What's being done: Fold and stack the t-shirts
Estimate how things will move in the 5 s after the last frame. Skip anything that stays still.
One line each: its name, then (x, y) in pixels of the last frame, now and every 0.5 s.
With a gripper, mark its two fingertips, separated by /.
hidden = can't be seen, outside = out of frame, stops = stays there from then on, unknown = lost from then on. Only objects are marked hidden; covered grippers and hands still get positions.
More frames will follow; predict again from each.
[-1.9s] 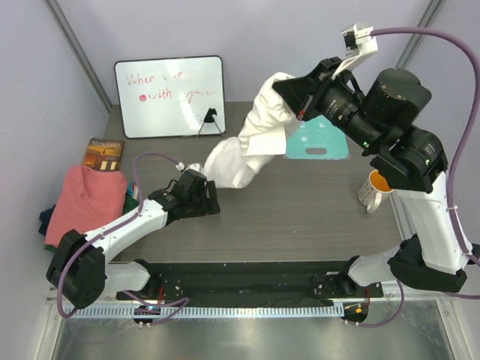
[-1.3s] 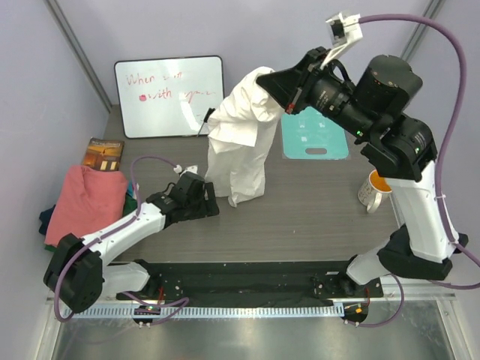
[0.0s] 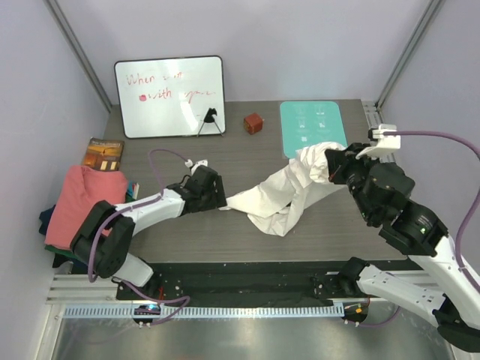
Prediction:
white t-shirt with robot print: (291, 191) (291, 193) (290, 193) (284, 184) (266, 179) (281, 177) (260, 193) (242, 205) (253, 203) (258, 202) (259, 203)
robot's left gripper: (207, 206)/(225, 202) (217, 204)/(235, 203) (230, 199)/(230, 199) (206, 197)/(206, 196) (189, 177)/(190, 177) (172, 166)/(172, 166) (188, 166)/(188, 166) (198, 191)/(198, 191) (198, 175)/(198, 175) (202, 160)/(202, 160) (201, 169)/(201, 169)
robot's right gripper: (327, 149)/(327, 149) (322, 153)/(322, 153) (321, 153)/(321, 153) (350, 152)/(350, 152) (332, 149)/(332, 149) (401, 151)/(401, 151) (325, 167)/(325, 167) (310, 208)/(310, 208) (330, 197)/(332, 198) (326, 184)/(339, 187) (292, 206)/(304, 205)

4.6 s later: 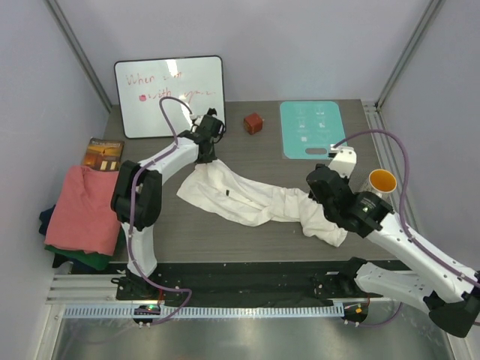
white t-shirt with robot print: (258, 202) (259, 203) (259, 204) (259, 204) (259, 204) (259, 204) (260, 199) (262, 185) (269, 190) (261, 213) (260, 222)
robot's left gripper: (204, 161)/(204, 160) (200, 170)/(201, 170) (200, 174)/(200, 174) (201, 176)/(201, 176) (201, 176)/(202, 176) (202, 176)/(203, 176) (205, 177)/(205, 177) (189, 155)/(189, 155) (170, 149)/(170, 148) (175, 164)/(176, 163) (182, 181)/(183, 181)
robot's right gripper: (315, 184)/(328, 186) (287, 206)/(302, 205) (277, 206)/(290, 204) (287, 204)/(294, 203) (283, 203)/(296, 201) (286, 205)/(291, 205) (295, 195)/(295, 195) (335, 157)/(335, 157) (357, 166)/(357, 166) (331, 216)/(331, 216) (302, 252)/(302, 252)

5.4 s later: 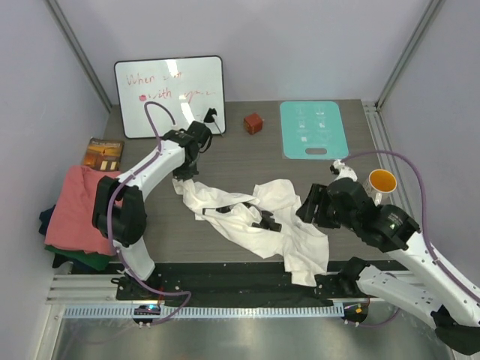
white t-shirt with robot print: (261, 223) (261, 223) (261, 223) (261, 223) (261, 223) (261, 223) (261, 223) (261, 223) (264, 223) (279, 214) (294, 206)
robot's left gripper: (181, 179)/(181, 179) (180, 184)/(181, 184) (184, 182)/(184, 182) (186, 183)/(186, 182) (186, 183)/(187, 183) (187, 184)/(188, 184) (188, 184)/(189, 184) (189, 184)/(189, 184) (189, 183)/(189, 183) (184, 168)/(184, 167) (172, 159)/(180, 156)
robot's right gripper: (297, 213)/(313, 216) (286, 195)/(303, 195) (287, 187)/(302, 188) (278, 184)/(287, 185) (282, 187)/(282, 187) (283, 174)/(292, 175) (281, 185)/(293, 187) (284, 185)/(284, 185) (289, 176)/(289, 176) (312, 131)/(312, 131) (359, 109)/(359, 109)

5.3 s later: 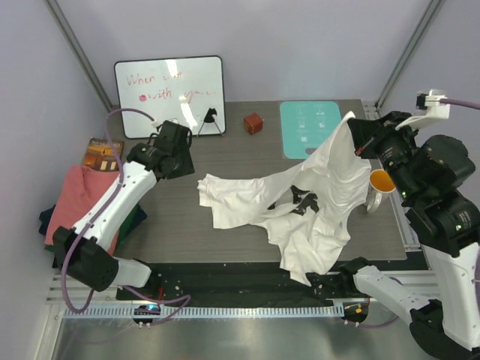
white t-shirt with robot print: (304, 200) (292, 212) (292, 212) (291, 213) (292, 213) (296, 210) (302, 209) (301, 213) (296, 218) stops
robot's left gripper: (181, 172)/(190, 170) (215, 206)/(225, 205) (217, 218)/(225, 218) (221, 222)/(228, 222) (232, 221)/(232, 221) (215, 190)/(215, 190) (188, 173)/(188, 173) (208, 216)/(219, 216) (243, 237)/(254, 239) (249, 243)/(260, 245) (265, 244)/(265, 244)
robot's right gripper: (349, 118)/(349, 118) (320, 134)/(320, 134) (318, 135)/(318, 135) (318, 137)/(318, 137) (319, 137)/(319, 137) (343, 129)/(343, 129) (370, 130)/(370, 130) (346, 141)/(346, 141) (335, 147)/(335, 147) stops

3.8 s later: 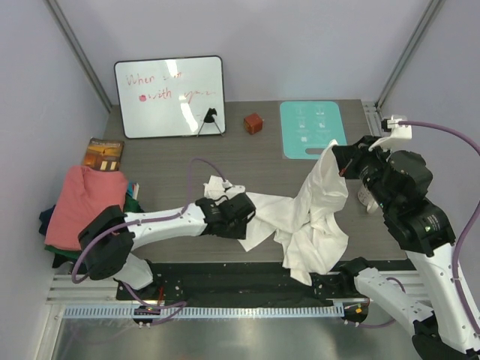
white t-shirt with robot print: (296, 218) (296, 218) (296, 218) (299, 216) (304, 214) (307, 211) (296, 218) (280, 218) (237, 206) (253, 209) (252, 203)
robot's left gripper: (231, 233)/(243, 234) (244, 242)/(256, 244) (262, 244)/(264, 244) (260, 242)/(260, 242) (222, 191)/(222, 191) (155, 176)/(155, 176) (122, 171)/(122, 171) (107, 162)/(107, 162) (139, 156)/(139, 156) (178, 169)/(178, 169) (172, 165)/(172, 165)
robot's right gripper: (336, 146)/(336, 146) (334, 146)/(334, 146) (336, 146)/(336, 146) (336, 146)/(336, 146) (348, 147)/(348, 147) (412, 140)/(412, 140) outside (464, 136)/(464, 136) (341, 126)/(341, 126) (349, 126)/(349, 126) (323, 149)/(323, 149)

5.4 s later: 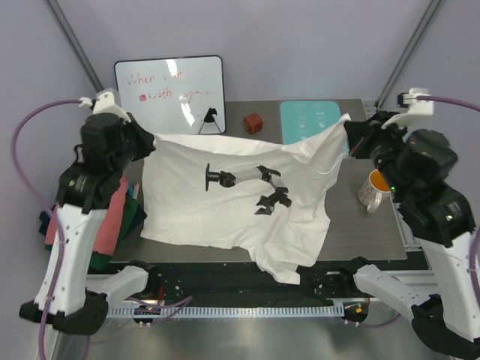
white t-shirt with robot print: (241, 195) (281, 206) (259, 227) (242, 225) (241, 222) (241, 207) (240, 202) (239, 202) (238, 204) (238, 206) (238, 208)
robot's left gripper: (152, 135)/(152, 135) (112, 162)/(112, 162) (151, 149)/(151, 149) (168, 167)/(168, 167) (166, 163)/(166, 163) (165, 143)/(165, 143) (161, 145)/(161, 145) (160, 144)/(160, 144) (159, 144)/(159, 144) (162, 150)/(162, 150) (155, 150)/(155, 150)
robot's right gripper: (347, 122)/(347, 122) (413, 127)/(413, 127) (357, 127)/(357, 127) (319, 147)/(319, 147) (332, 148)/(332, 148) (335, 125)/(335, 125) (325, 118)/(325, 118) (323, 110)/(323, 110) (321, 128)/(321, 128) (320, 146)/(320, 146) (318, 138)/(318, 138)

